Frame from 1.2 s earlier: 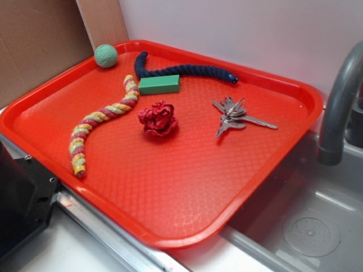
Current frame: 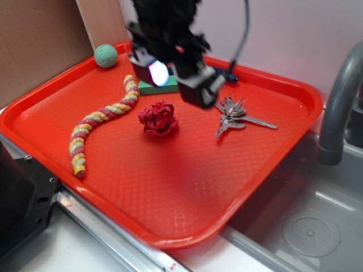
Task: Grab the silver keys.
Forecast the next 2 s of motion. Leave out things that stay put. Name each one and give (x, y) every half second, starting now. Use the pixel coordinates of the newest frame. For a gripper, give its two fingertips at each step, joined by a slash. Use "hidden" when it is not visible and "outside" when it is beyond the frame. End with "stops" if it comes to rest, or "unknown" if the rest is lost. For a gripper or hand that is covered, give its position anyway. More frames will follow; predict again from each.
silver keys: (234, 116) (234, 116) (234, 116) (232, 116) (225, 114)
robot's right gripper: (168, 84)/(206, 98) (210, 122)/(248, 143) (226, 120)/(261, 141) (228, 113)/(244, 122) (214, 84)/(225, 87)

